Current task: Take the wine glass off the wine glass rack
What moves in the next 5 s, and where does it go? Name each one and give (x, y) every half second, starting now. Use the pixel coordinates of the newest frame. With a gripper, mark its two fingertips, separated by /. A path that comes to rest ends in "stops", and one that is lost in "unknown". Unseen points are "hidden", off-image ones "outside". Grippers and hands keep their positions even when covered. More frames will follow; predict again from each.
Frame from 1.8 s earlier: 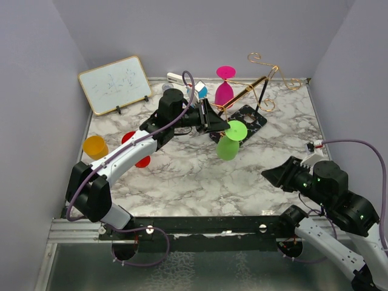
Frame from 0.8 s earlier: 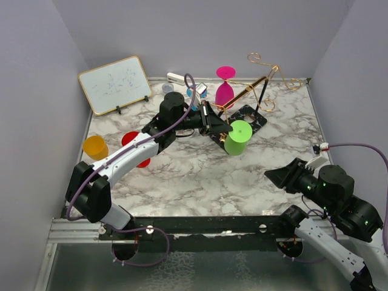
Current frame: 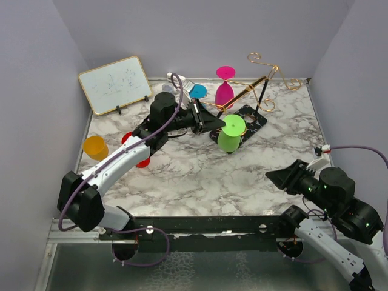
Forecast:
green plastic wine glass: (230, 135) (231, 122) (243, 112) (238, 99) (215, 110) (189, 128) (178, 136) (175, 137) stops
robot's left gripper: (224, 122)/(224, 122) (225, 110)/(225, 110) (235, 99)/(235, 99) (224, 88)/(224, 88) (167, 136)/(167, 137) (154, 150)/(154, 150) (150, 153)/(150, 153) (148, 153)/(148, 153) (145, 155)/(145, 155) stops
robot's right gripper: (268, 172)/(272, 173) (265, 172)/(270, 174) (265, 171)/(269, 173) (259, 164)/(264, 165) (220, 141)/(223, 133) (212, 144)/(206, 130) (209, 142)/(203, 129) (208, 142)/(201, 129) (205, 141)/(199, 129) (204, 141)/(195, 130) (193, 144)/(190, 142)

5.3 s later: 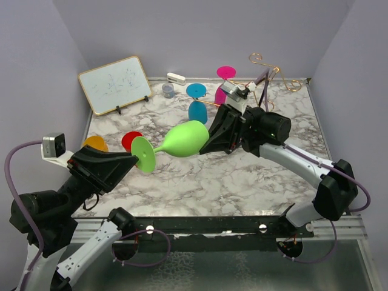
green plastic wine glass: (176, 142) (160, 129) (117, 137) (130, 154) (131, 168) (133, 173) (135, 176) (135, 174) (135, 168) stops
robot's left gripper: (138, 153)/(136, 156) (85, 177)/(82, 179) (75, 183)/(77, 180) (73, 184)/(76, 182) (80, 183)/(85, 179) (85, 182)/(89, 179) (87, 183)/(92, 179) (85, 185)/(90, 181) (83, 189)/(87, 185) (82, 189)/(86, 185) (91, 184)/(96, 180)
robot's right gripper: (199, 149)/(197, 148) (185, 130)/(184, 128) (128, 155)/(129, 154) (137, 167)/(138, 166) (142, 181)/(142, 180) (145, 186)/(145, 185) (140, 186)/(142, 182) (128, 186)/(131, 178) (122, 185)/(125, 174) (124, 185)/(127, 174) (155, 101)/(163, 94)

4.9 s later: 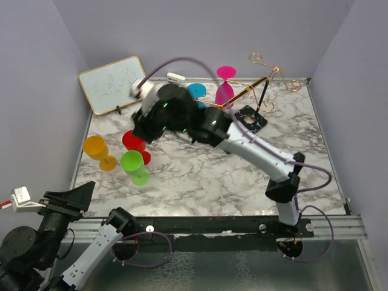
blue plastic wine glass: (197, 107) (197, 107) (197, 107) (197, 107) (197, 106) (200, 102) (204, 96) (201, 96) (197, 101) (205, 102) (214, 91)
robot's left gripper: (88, 186)/(92, 182) (105, 175)/(112, 171) (123, 162)/(131, 158) (128, 160)/(136, 156) stops
robot's right gripper: (133, 132)/(140, 123) (195, 72)/(202, 72) (201, 81)/(208, 81) (198, 88)/(205, 89) (197, 90)/(201, 90) (198, 86)/(200, 87) (201, 86)/(202, 86) (200, 85)/(200, 85) (197, 89)/(198, 89) (205, 89)/(206, 89) (212, 79)/(213, 79)

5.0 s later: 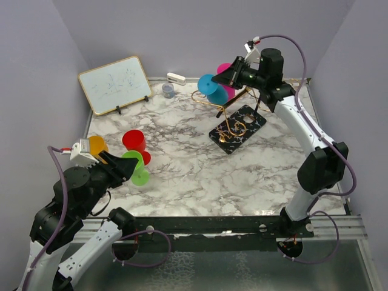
blue plastic wine glass: (214, 91) (200, 83) (186, 76) (186, 117) (190, 138) (195, 138) (185, 143) (173, 150) (161, 158) (153, 160) (153, 161)
robot's left gripper: (128, 162)/(136, 158) (128, 162)/(136, 158) (129, 160)/(137, 156) (137, 155)/(144, 150) (144, 163)/(149, 158) (156, 168)/(160, 162) (163, 166)/(166, 160) (167, 164)/(167, 164) (144, 167)/(144, 166) (129, 171)/(129, 171) (129, 171)/(129, 171)
robot's right gripper: (212, 79)/(213, 80) (203, 71)/(203, 72) (200, 71)/(200, 70) (183, 141)/(183, 139) (181, 164)/(181, 163) (174, 171)/(174, 170) (170, 173)/(171, 172) (166, 178)/(167, 176) (187, 175)/(196, 165) (190, 120)/(197, 114) (181, 126)/(185, 115)

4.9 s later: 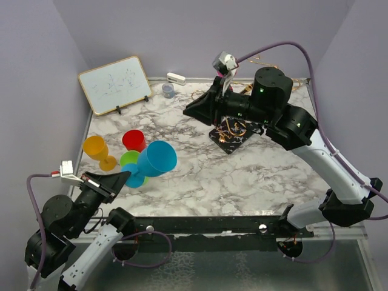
blue plastic wine glass: (152, 161) (158, 159) (161, 155) (162, 154) (163, 151) (165, 147) (163, 151) (160, 157) (158, 159) stops
robot's left gripper: (128, 172)/(128, 172) (132, 168)/(132, 168) (136, 165)/(136, 165) (131, 168)/(135, 165) (112, 173)/(119, 167) (106, 175)/(114, 169) (108, 177)/(116, 170) (108, 178)/(116, 172) stops
robot's right gripper: (185, 110)/(186, 107) (182, 147)/(183, 136) (176, 145)/(178, 140) (176, 141)/(177, 140) (178, 133)/(179, 132) (176, 136)/(177, 135) (169, 147)/(170, 146) (165, 148)/(166, 147) (165, 151)/(167, 149) (162, 147)/(167, 142) (185, 86)/(195, 82)

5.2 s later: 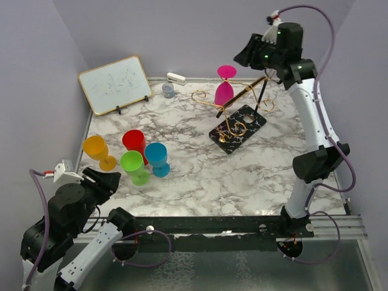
pink plastic wine glass: (225, 89) (225, 89) (225, 89) (226, 88) (229, 85) (232, 80) (228, 81) (230, 87) (235, 75) (226, 58) (188, 61)
robot's left gripper: (110, 179)/(118, 173) (111, 178)/(119, 172) (112, 178)/(120, 172) (113, 178)/(120, 172) (114, 177)/(121, 171) (115, 177)/(122, 171) (115, 177)/(123, 171) (115, 177)/(123, 171) (115, 177)/(123, 171) (115, 177)/(122, 171) (116, 172)/(125, 164)
robot's right gripper: (232, 60)/(240, 61) (230, 69)/(238, 71) (230, 71)/(237, 74) (229, 72)/(234, 74) (230, 69)/(231, 69) (230, 69)/(231, 69) (226, 71)/(226, 71) (229, 75)/(230, 76) (239, 63)/(240, 64) (230, 51)/(230, 51) (185, 93)/(185, 92)

